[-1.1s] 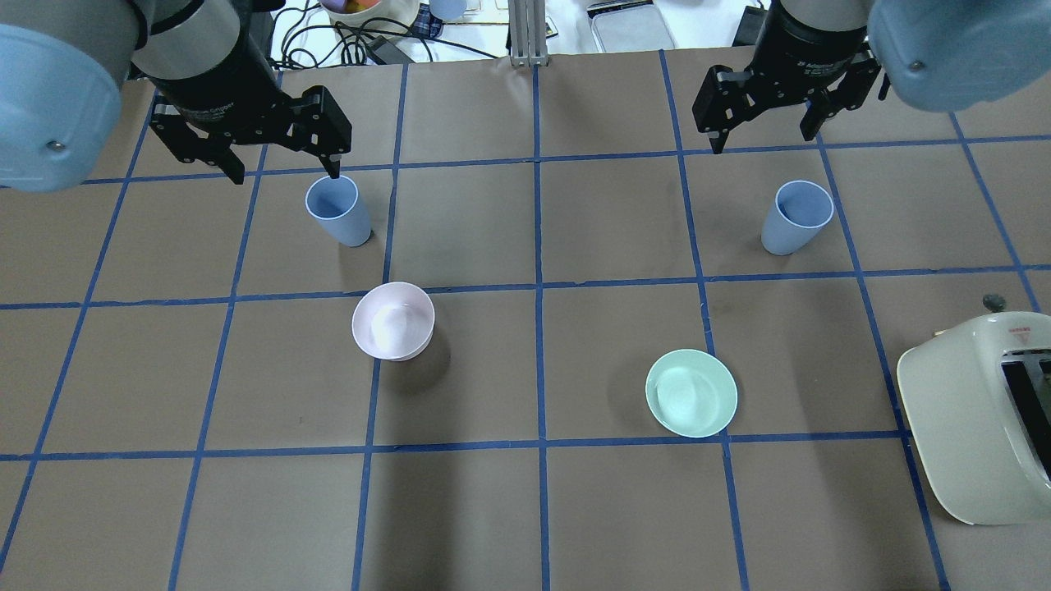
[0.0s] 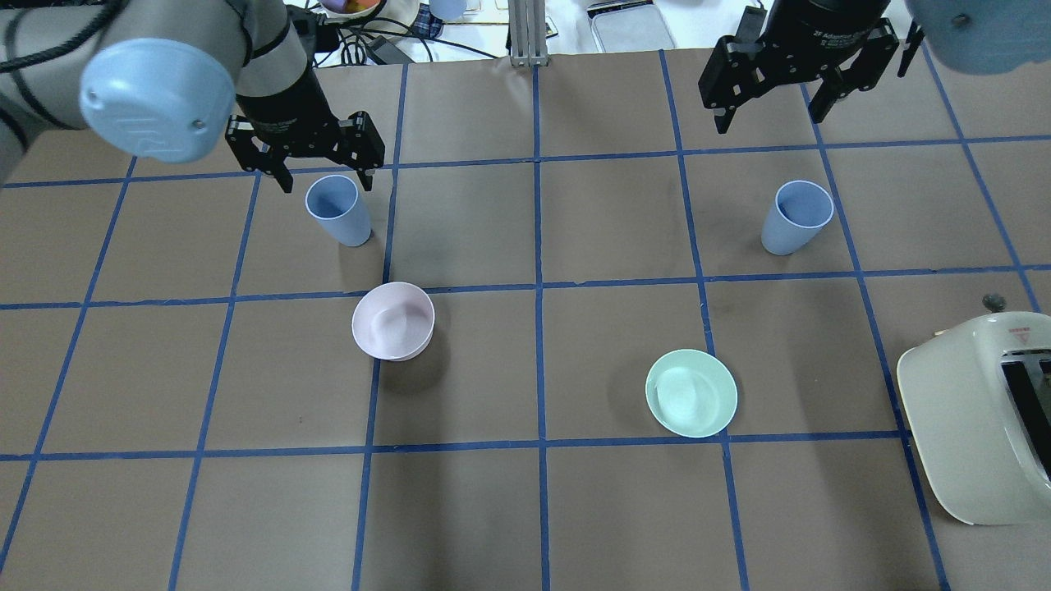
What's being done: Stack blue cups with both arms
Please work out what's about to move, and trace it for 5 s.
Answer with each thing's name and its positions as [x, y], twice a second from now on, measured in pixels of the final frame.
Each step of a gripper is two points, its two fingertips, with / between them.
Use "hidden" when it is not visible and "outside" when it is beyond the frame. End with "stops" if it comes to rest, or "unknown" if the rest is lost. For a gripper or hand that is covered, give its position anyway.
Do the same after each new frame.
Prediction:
blue cup: [340, 212] [340, 212] [343, 211] [362, 210] [443, 222] [513, 252] [530, 261] stops
blue cup: [796, 217] [796, 217] [796, 217] [796, 217] [796, 217] [795, 214] [767, 208] [680, 206] [593, 203] [539, 208] [527, 224]
robot's left gripper: [295, 187]/[367, 185] [323, 194]/[384, 195] [338, 198]/[386, 200] [374, 199]/[378, 199] [468, 207]/[470, 206] [540, 243]/[543, 243] [531, 240]/[561, 239] [423, 197]/[493, 193] [308, 185]/[394, 176] [258, 180]/[346, 166] [264, 157]/[349, 146]
robot's right gripper: [721, 126]/[808, 118] [748, 117]/[834, 115] [801, 123]/[874, 123] [798, 171]/[852, 169] [799, 191]/[847, 189] [812, 200]/[827, 199] [821, 190]/[823, 190] [763, 167]/[766, 167] [638, 175]/[641, 176] [558, 206]/[561, 206] [552, 223]/[555, 224]

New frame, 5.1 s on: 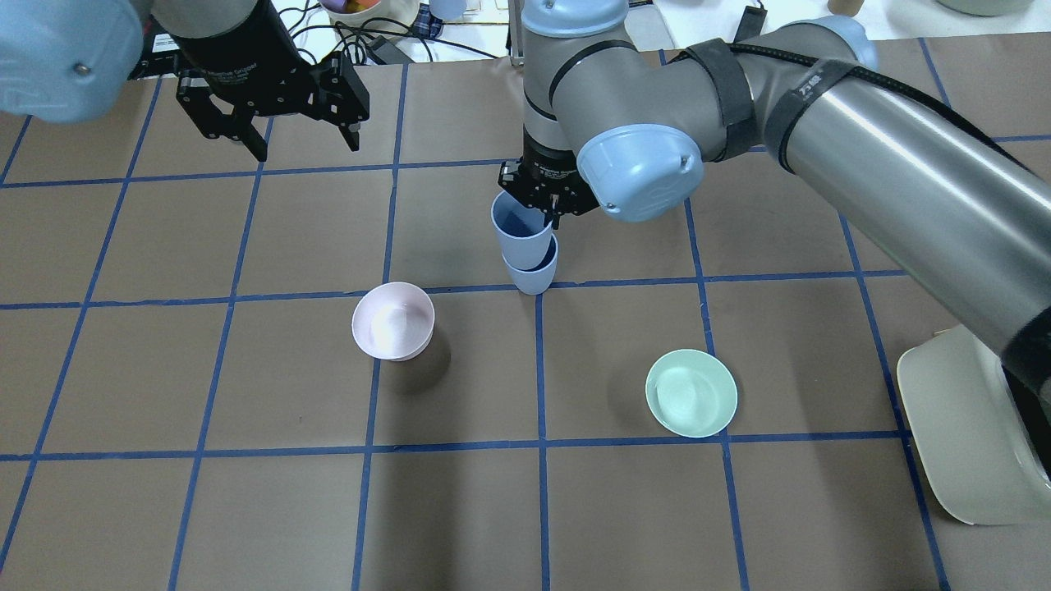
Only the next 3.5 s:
robot's right gripper: [551, 222]/[554, 222] [550, 227]/[559, 228] [577, 156]/[620, 162] [696, 125]/[779, 121] [720, 144]/[804, 135] stops

